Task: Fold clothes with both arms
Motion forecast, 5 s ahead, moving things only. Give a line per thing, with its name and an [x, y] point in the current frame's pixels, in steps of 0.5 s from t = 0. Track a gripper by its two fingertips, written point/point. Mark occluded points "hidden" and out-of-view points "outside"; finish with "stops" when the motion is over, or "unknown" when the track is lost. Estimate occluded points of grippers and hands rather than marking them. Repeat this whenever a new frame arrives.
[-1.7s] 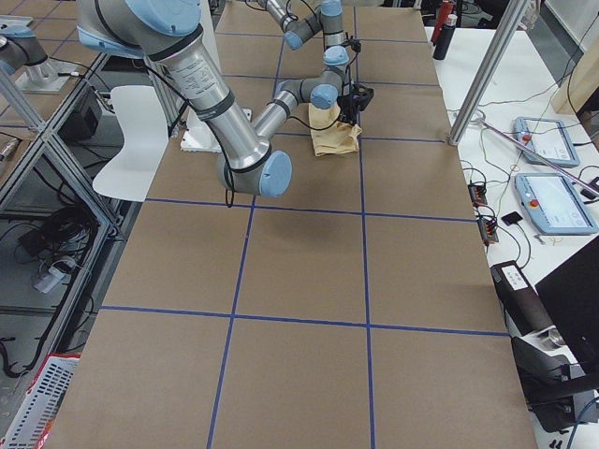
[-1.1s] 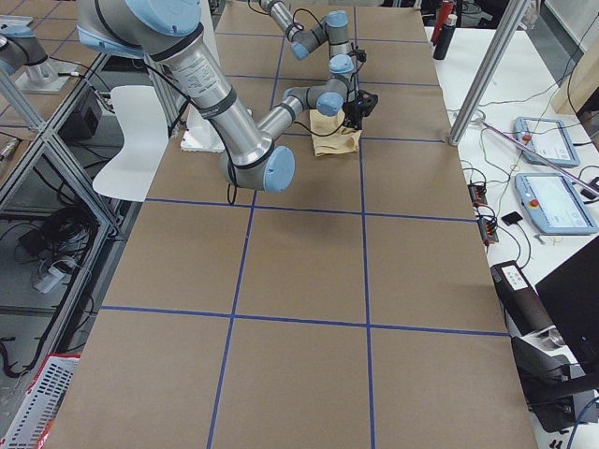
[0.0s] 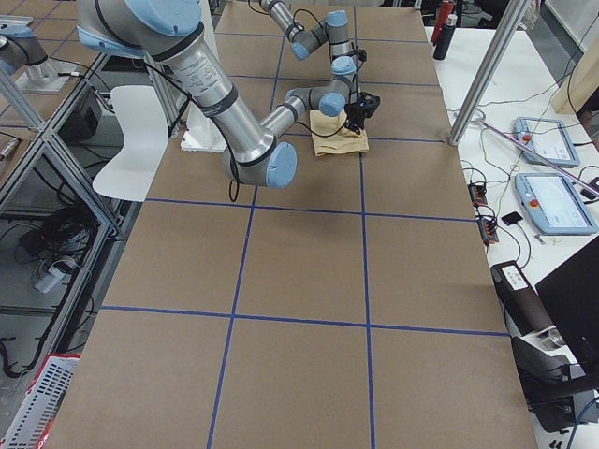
robot's left gripper: [346, 97]/[349, 100] [353, 86]/[358, 91] [358, 76]/[362, 81] [361, 63]/[364, 68] [362, 58]/[365, 64] [363, 58]/[365, 64] [363, 58]/[365, 64] [361, 58]/[364, 64] [361, 58]/[364, 64] [364, 55]/[367, 61] [367, 51]/[370, 56]
robot's right gripper: [363, 129]/[359, 136] [368, 123]/[358, 138] [365, 112]/[357, 129] [350, 111]/[346, 127] [332, 115]/[334, 129] [326, 119]/[330, 130] [335, 119]/[339, 129] [347, 116]/[351, 127] [353, 115]/[357, 126] [361, 116]/[366, 128] [369, 110]/[373, 122]

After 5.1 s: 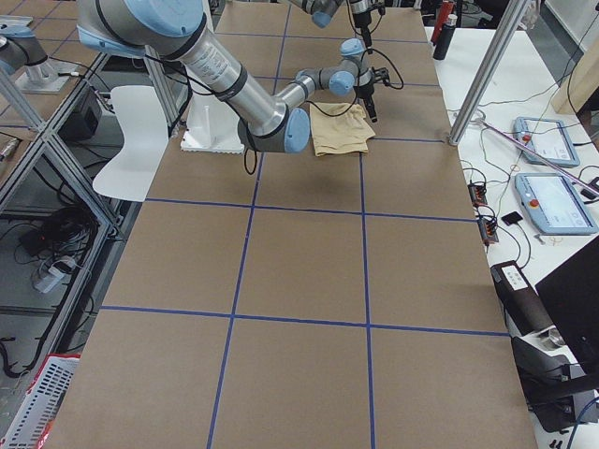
robot's left gripper: [369, 48]/[371, 54] [373, 32]/[372, 39] [378, 10]/[376, 19] outside/[369, 9] [366, 4]/[360, 14] outside/[355, 8] outside/[347, 2] outside stops
robot's right gripper: [371, 109]/[375, 122] [382, 124]/[385, 139] [391, 155]/[399, 173] [374, 198]/[378, 220] [357, 244]/[359, 270] [331, 273]/[333, 304] [318, 278]/[318, 311] [314, 282]/[314, 314] [310, 291]/[308, 324] [319, 274]/[315, 306] [316, 275]/[311, 308]

